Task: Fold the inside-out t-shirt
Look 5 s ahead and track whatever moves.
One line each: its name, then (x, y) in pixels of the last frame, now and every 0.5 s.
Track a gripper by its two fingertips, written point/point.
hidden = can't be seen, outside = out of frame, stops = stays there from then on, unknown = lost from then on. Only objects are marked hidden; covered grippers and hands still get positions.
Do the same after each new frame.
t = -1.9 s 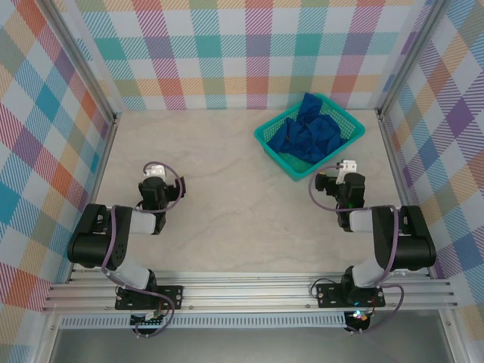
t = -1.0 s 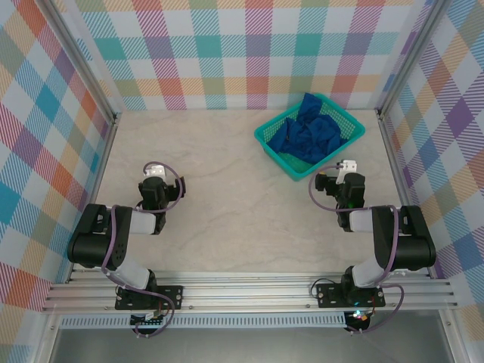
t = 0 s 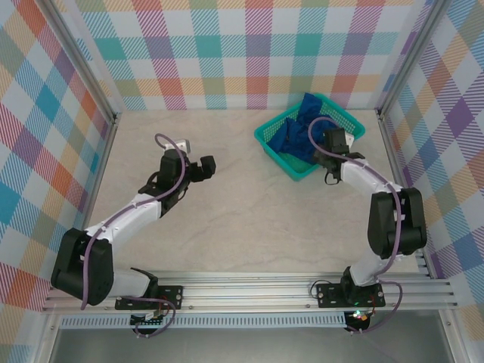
blue t-shirt: (308, 133) (320, 139) (337, 132) (344, 129) (343, 129) (343, 129) (290, 118) (276, 134) (271, 157) (267, 174) (265, 172)
teal plastic basket: (309, 137) (323, 142) (343, 134) (351, 130) stops
robot's left gripper: (184, 164)/(209, 160) (181, 167)/(207, 164) (181, 169)/(207, 166) (182, 170)/(208, 167) (182, 173)/(208, 170) (179, 170)/(206, 167) (166, 170)/(193, 164) (148, 177)/(176, 166) (181, 173)/(205, 168) (238, 152)/(256, 160) (265, 154)/(268, 156)
robot's right gripper: (321, 155)/(343, 164) (355, 154)/(358, 155) (374, 132)/(379, 132) (364, 130)/(383, 130) (331, 123)/(354, 125) (342, 119)/(344, 119) (301, 67)/(303, 66) (250, 95)/(251, 94) (294, 141)/(309, 140) (289, 178)/(309, 179) (289, 184)/(291, 184)

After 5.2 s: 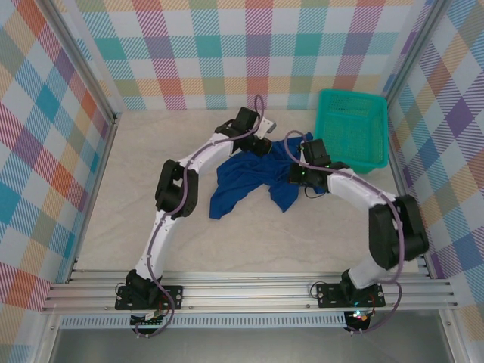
blue t-shirt: (265, 172) (258, 171) (251, 171) (258, 176) (248, 170) (248, 170) (248, 170) (248, 170) (248, 166) (248, 149) (244, 145)
robot's left gripper: (267, 147)/(268, 147) (203, 92)/(203, 92) (146, 90)/(146, 90) (185, 96)/(185, 96) (191, 148)/(208, 146) (192, 216)/(210, 214) (199, 227)/(212, 226) (203, 229)/(215, 230) (212, 216)/(212, 216) (193, 147)/(193, 147) (138, 96)/(139, 96)
robot's right gripper: (292, 174)/(292, 174) (300, 124)/(300, 124) (319, 101)/(319, 101) (296, 91)/(298, 90) (286, 162)/(302, 158) (303, 195)/(319, 197) (303, 199)/(315, 201) (307, 200)/(315, 202) (306, 192)/(306, 192) (317, 118)/(317, 118) (347, 77)/(347, 77)

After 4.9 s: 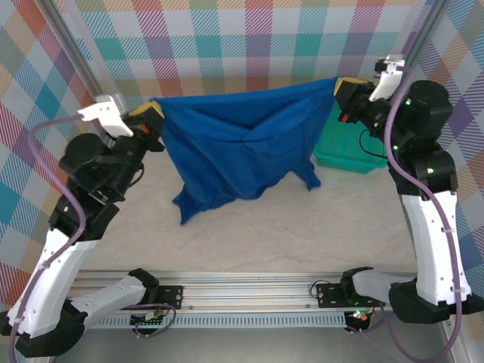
blue t-shirt: (244, 141) (244, 163) (237, 136) (232, 121) (233, 149) (234, 160) (234, 160) (232, 160) (227, 159) stops
robot's left gripper: (154, 104)/(154, 104) (133, 84)/(133, 84) (123, 30)/(123, 30) (182, 180)/(182, 180) (197, 218)/(212, 216) (251, 199)/(263, 209) (266, 198)/(268, 201) (257, 183)/(257, 183) (241, 162)/(241, 162) (241, 152)/(241, 152) (241, 153)/(241, 153)
robot's right gripper: (340, 80)/(340, 80) (345, 74)/(345, 74) (333, 8)/(333, 8) (305, 128)/(305, 128) (305, 171)/(316, 172) (306, 174)/(318, 176) (308, 175)/(320, 177) (290, 190)/(301, 190) (243, 196)/(250, 192) (234, 190)/(238, 187) (235, 183)/(238, 181)

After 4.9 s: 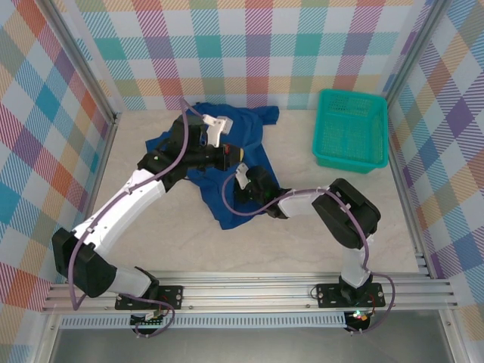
blue t-shirt: (223, 157) (228, 161) (236, 165) (240, 169) (238, 169) (233, 169) (229, 170) (225, 168) (220, 170) (222, 163) (221, 164)
robot's left gripper: (241, 153)/(241, 153) (242, 158)/(242, 158) (262, 155)/(262, 155) (256, 160)/(256, 160) (254, 155)/(254, 155) (254, 130)/(254, 130) (259, 127)/(259, 127) (247, 119)/(247, 119) (202, 108)/(202, 108) (157, 128)/(157, 128) (145, 125)/(145, 125)
robot's right gripper: (232, 184)/(236, 181) (238, 183)/(242, 180) (235, 178)/(239, 175) (246, 180)/(251, 178) (248, 173)/(254, 171) (238, 175)/(247, 170) (228, 183)/(241, 173) (230, 183)/(240, 176) (241, 188)/(241, 188) (241, 164)/(241, 164) (250, 171)/(250, 171)

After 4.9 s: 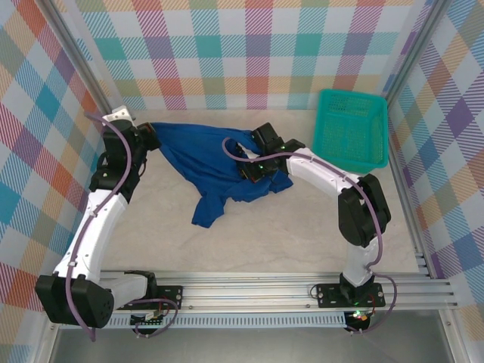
blue t-shirt: (221, 163) (222, 164) (226, 162) (222, 163) (221, 166) (221, 168) (222, 171) (228, 176) (235, 182) (238, 184) (225, 167)
robot's left gripper: (145, 126)/(146, 126) (160, 117)/(160, 117) (179, 93)/(179, 93) (200, 86)/(200, 86) (190, 95)/(190, 95) (163, 124)/(163, 124) (169, 137)/(169, 137) (169, 156)/(169, 156) (171, 176)/(185, 169) (224, 156)/(236, 155) (198, 133)/(199, 133)
robot's right gripper: (248, 171)/(248, 171) (248, 175)/(248, 175) (240, 182)/(247, 177) (234, 189)/(246, 179) (240, 187)/(243, 185) (236, 179)/(236, 179) (228, 168)/(228, 168) (229, 166)/(229, 166) (246, 148)/(246, 148) (246, 152)/(246, 152) (267, 150)/(267, 150)

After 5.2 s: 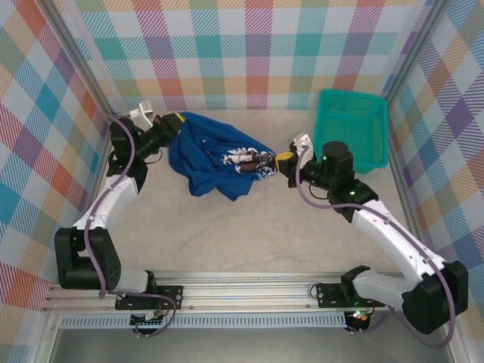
blue t-shirt: (216, 156) (215, 167) (216, 171) (226, 175) (234, 177) (236, 179) (236, 180) (236, 182) stops
robot's left gripper: (184, 117)/(184, 117) (209, 128)/(209, 128) (216, 134)/(216, 133) (208, 133)/(208, 133) (187, 144)/(198, 142) (218, 163)/(230, 164) (227, 145)/(227, 145) (227, 149)/(227, 149) (207, 170)/(215, 171) (218, 168)/(229, 173) (238, 172)/(248, 178)
robot's right gripper: (277, 158)/(277, 158) (257, 177)/(267, 170) (220, 168)/(228, 158) (229, 156)/(229, 156) (232, 145)/(232, 145) (229, 136)/(229, 136) (249, 131)/(256, 129) (246, 160)/(248, 158) (258, 153)/(258, 153) (257, 149)/(257, 149) (256, 147)/(256, 147)

